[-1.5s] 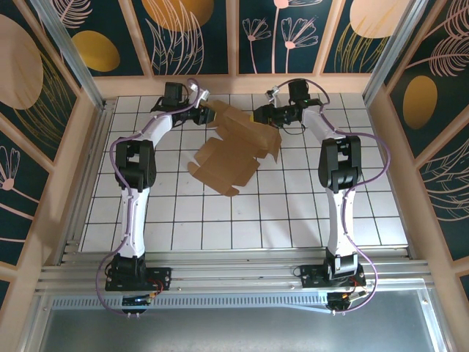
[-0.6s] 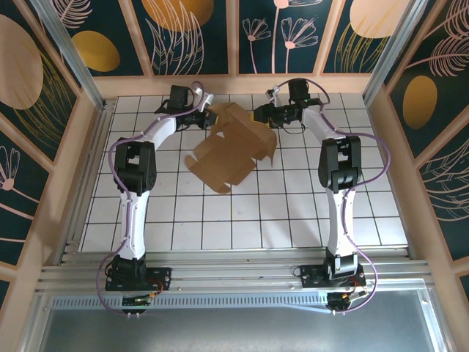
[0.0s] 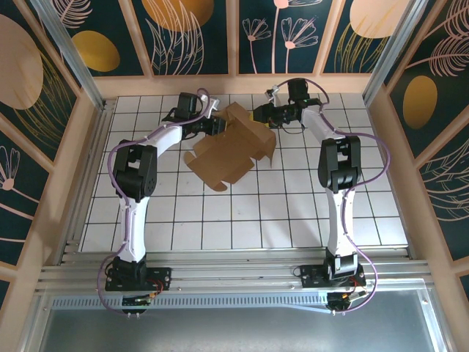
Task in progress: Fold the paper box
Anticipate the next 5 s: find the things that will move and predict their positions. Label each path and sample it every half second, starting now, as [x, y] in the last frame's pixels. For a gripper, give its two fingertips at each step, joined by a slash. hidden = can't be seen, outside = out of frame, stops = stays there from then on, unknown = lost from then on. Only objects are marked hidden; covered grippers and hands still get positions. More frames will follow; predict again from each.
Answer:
brown cardboard box: [230, 147] [231, 147] [232, 148] [232, 148] [231, 146] [229, 145] [227, 141] [224, 136] [222, 133] [221, 130] [221, 128]
robot's left gripper: [222, 124]/[226, 125] [222, 129]/[230, 133] [203, 116]/[214, 124] [203, 117]/[214, 129] [217, 112]/[225, 126] [226, 117]/[230, 125] [227, 117]/[228, 119] [229, 114]/[234, 120] [231, 110]/[234, 115] [233, 104]/[238, 112] [238, 104]/[243, 116]

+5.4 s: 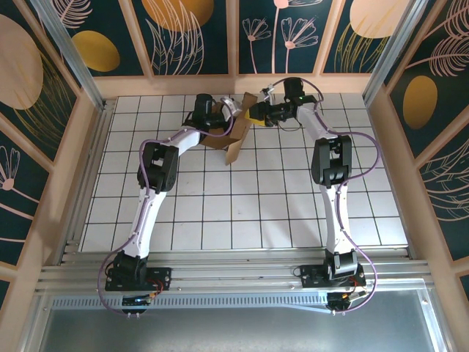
brown cardboard box: [221, 125] [221, 133] [221, 161] [221, 169] [221, 170] [219, 163] [215, 147] [220, 151] [226, 156] [231, 149] [232, 151]
robot's left gripper: [245, 115]/[248, 122] [247, 126]/[250, 131] [269, 136]/[277, 142] [239, 129]/[254, 137] [204, 169]/[220, 169] [194, 196]/[208, 192] [216, 186]/[226, 181] [226, 168]/[237, 163] [166, 133]/[185, 132] [177, 114]/[190, 121] [189, 116]/[196, 127]
robot's right gripper: [245, 117]/[250, 121] [245, 116]/[250, 120] [245, 122]/[253, 124] [242, 125]/[252, 126] [242, 125]/[256, 119] [247, 132]/[249, 131] [231, 111]/[232, 110] [233, 115]/[233, 114] [236, 116]/[236, 115] [235, 111]/[235, 111] [236, 117]/[236, 117]

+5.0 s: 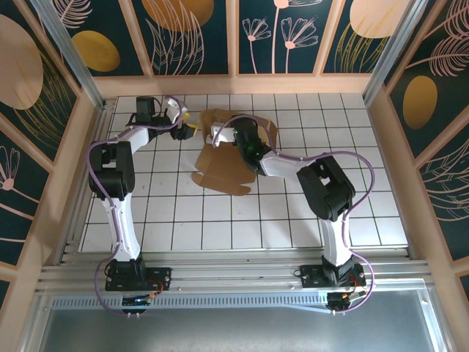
robot's left gripper: [189, 116]/[196, 127] [198, 117]/[202, 126] [210, 117]/[213, 125] [209, 124]/[212, 135] [209, 126]/[211, 134] [210, 124]/[212, 142] [210, 130]/[211, 143] [213, 127]/[216, 136] [215, 125]/[217, 130] stops
robot's right gripper: [236, 117]/[236, 117] [234, 121]/[234, 120] [234, 119]/[234, 119] [233, 119]/[233, 119] [233, 118]/[233, 117] [234, 118]/[234, 118] [234, 119]/[234, 118] [234, 119]/[234, 118] [229, 125]/[229, 118] [219, 112]/[231, 94] [244, 100]/[257, 98]

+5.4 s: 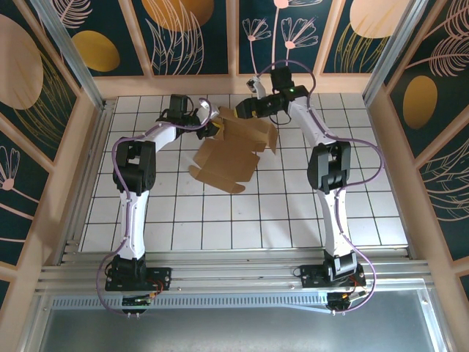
brown cardboard box: [232, 150] [233, 150] [230, 148] [228, 147] [226, 145] [225, 143] [225, 144] [226, 147] stops
robot's left gripper: [218, 122]/[220, 127] [219, 121]/[222, 127] [220, 120]/[223, 125] [224, 120]/[228, 124] [226, 120]/[226, 120] [229, 117]/[230, 117] [229, 115]/[235, 120] [219, 118]/[228, 124] [198, 104]/[209, 104] [212, 88]/[223, 87] [221, 101]/[231, 100]
robot's right gripper: [235, 114]/[245, 113] [239, 119]/[247, 119] [243, 116]/[252, 119] [238, 118]/[244, 121] [237, 118]/[244, 121] [239, 117]/[245, 120] [239, 117]/[245, 120] [240, 114]/[251, 120] [256, 105]/[275, 106] [258, 140]/[272, 151] [260, 141]/[270, 144]

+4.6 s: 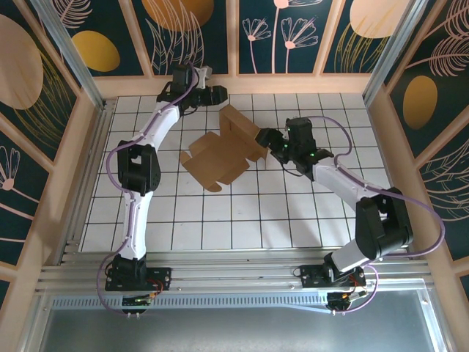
robot's left gripper: [214, 95]/[226, 94] [222, 104]/[232, 103] [216, 115]/[229, 114] [197, 107]/[216, 104] [198, 95]/[214, 92] [206, 107]/[218, 104] [211, 109]/[221, 105] [210, 109]/[221, 105] [211, 110]/[223, 107] stops
robot's right gripper: [258, 138]/[269, 147] [263, 141]/[270, 142] [267, 134]/[268, 134] [260, 113]/[266, 109] [267, 96]/[277, 97] [250, 108]/[260, 118] [244, 108]/[251, 116] [240, 110]/[246, 117] [261, 123]/[272, 134] [264, 130]/[275, 136] [257, 139]/[266, 146]

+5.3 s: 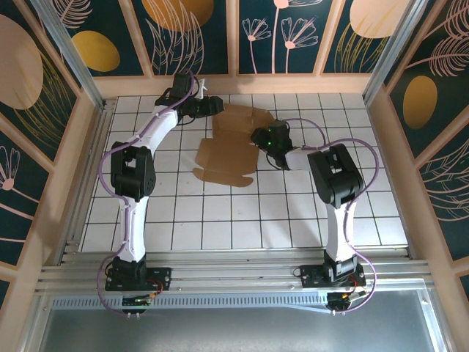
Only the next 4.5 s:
brown cardboard box: [232, 144] [236, 141] [239, 139] [241, 138] [241, 138] [241, 138] [240, 137] [239, 136] [241, 134] [243, 135]
robot's right gripper: [255, 135]/[263, 141] [253, 132]/[259, 135] [246, 129]/[253, 131] [257, 128]/[267, 131] [265, 97]/[280, 94] [265, 115]/[272, 113] [265, 113]/[267, 114] [260, 115]/[262, 115] [260, 107]/[262, 108] [261, 106]/[262, 107]

